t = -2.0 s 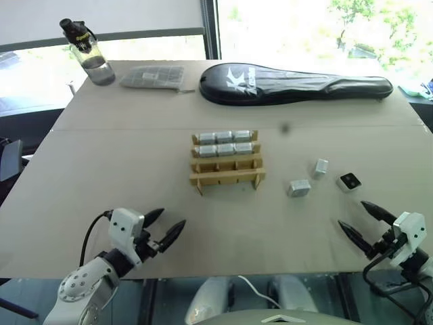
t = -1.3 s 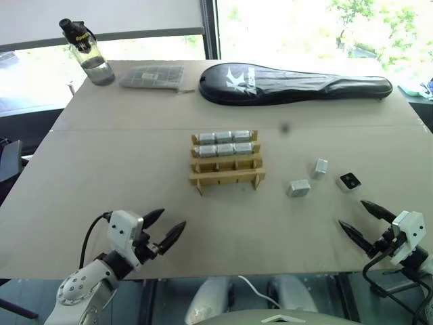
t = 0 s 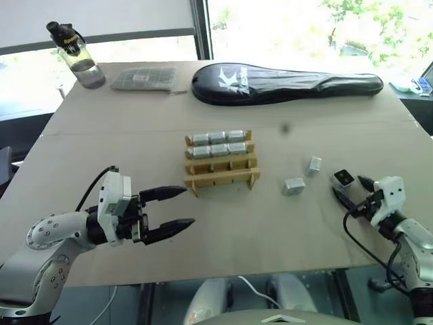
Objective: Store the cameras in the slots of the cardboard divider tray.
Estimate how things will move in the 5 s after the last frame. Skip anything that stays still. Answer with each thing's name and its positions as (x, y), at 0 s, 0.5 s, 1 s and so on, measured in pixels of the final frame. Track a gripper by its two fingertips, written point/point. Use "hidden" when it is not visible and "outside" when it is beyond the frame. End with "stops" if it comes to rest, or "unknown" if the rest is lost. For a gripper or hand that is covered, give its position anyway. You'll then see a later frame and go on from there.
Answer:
small silver camera with black face: (342, 179) (323, 166) (305, 154) (250, 162) (237, 159) (232, 164) (233, 167) (214, 153) (207, 153) (208, 159) (204, 157)
left gripper: (187, 189)/(196, 219) (197, 170)/(208, 197) (207, 151)/(221, 174) (223, 136)/(235, 156) (225, 153)/(231, 167) (227, 150)/(233, 164) (228, 156)/(233, 165) (210, 147)/(214, 154) (202, 146)/(208, 155) (204, 150)/(209, 161) (201, 149)/(208, 160)
right gripper: (357, 176)/(332, 186) (332, 160)/(313, 175) (308, 144)/(295, 163) (247, 149)/(247, 174) (231, 144)/(233, 171) (226, 150)/(230, 177) (227, 154)/(230, 181) (296, 165)/(279, 197) (321, 198)/(306, 233) (319, 205)/(305, 243) (318, 205)/(304, 242)

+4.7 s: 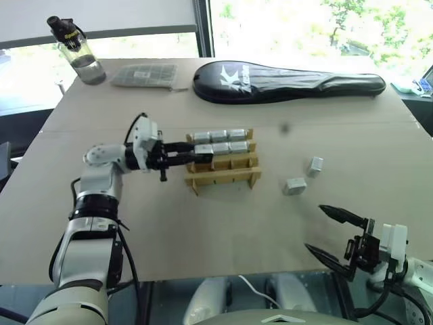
small silver camera with black face: (204, 154) (204, 159) (204, 163) (204, 167) (204, 167) (204, 167) (203, 167) (202, 167) (200, 168) stops
small silver camera: (316, 167) (316, 167) (316, 167) (316, 167) (316, 167) (316, 167) (316, 167) (315, 166) (312, 165) (311, 164) (304, 161)
left gripper: (201, 146)/(206, 157) (201, 151)/(209, 162) (202, 156)/(212, 167) (194, 165)/(197, 183) (183, 179)/(187, 201) (191, 184)/(197, 209) (191, 181)/(197, 206) (192, 177)/(197, 203) (194, 173)/(200, 198) (191, 174)/(198, 199) (186, 172)/(194, 198)
right gripper: (318, 206)/(304, 244) (318, 204)/(304, 241) (319, 203)/(303, 238) (323, 192)/(309, 226) (326, 174)/(316, 207) (311, 164)/(311, 196) (316, 153)/(320, 185) (318, 146)/(327, 176) (306, 152)/(327, 173) (305, 155)/(319, 169) (300, 156)/(310, 166)

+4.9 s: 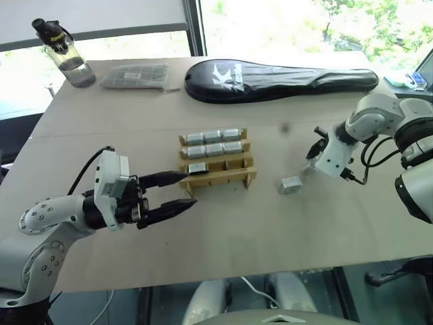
small silver camera: (311, 164) (279, 152) (248, 140) (230, 147) (217, 158) (214, 163) (216, 164) (219, 164) stops
left gripper: (189, 175)/(198, 200) (174, 161)/(182, 187) (158, 148)/(167, 173) (153, 140)/(161, 165) (153, 139)/(161, 163) (156, 138)/(163, 163) (162, 139)/(168, 163) (168, 140)/(173, 164) (174, 146)/(178, 170) (179, 155)/(179, 180) (181, 160)/(179, 186)
right gripper: (306, 158)/(316, 169) (278, 147)/(284, 158) (250, 135)/(253, 147) (231, 142)/(233, 154) (217, 152)/(219, 164) (223, 156)/(224, 171) (248, 156)/(247, 177) (273, 155)/(271, 183) (297, 167)/(295, 193) (297, 172)/(296, 189) (293, 172)/(292, 184)

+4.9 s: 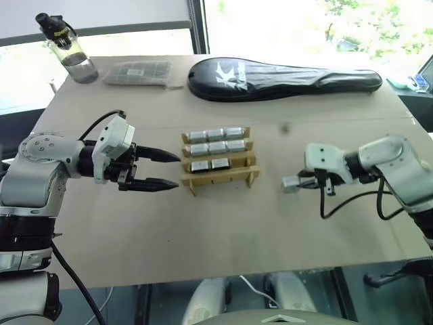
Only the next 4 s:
small silver camera: (291, 184) (272, 173) (254, 162) (239, 154) (237, 155) (237, 157) (241, 159) stops
left gripper: (181, 160)/(179, 186) (177, 160)/(176, 186) (173, 160)/(173, 186) (170, 160)/(170, 186) (170, 159)/(170, 185) (170, 158)/(170, 184) (170, 158)/(171, 184) (176, 168)/(178, 193) (185, 183)/(187, 209)
right gripper: (296, 175)/(296, 186) (278, 163)/(278, 175) (260, 151)/(259, 163) (246, 142)/(244, 154) (244, 143)/(243, 155) (245, 146)/(244, 157) (250, 145)/(248, 163) (267, 149)/(261, 177) (287, 160)/(278, 188)

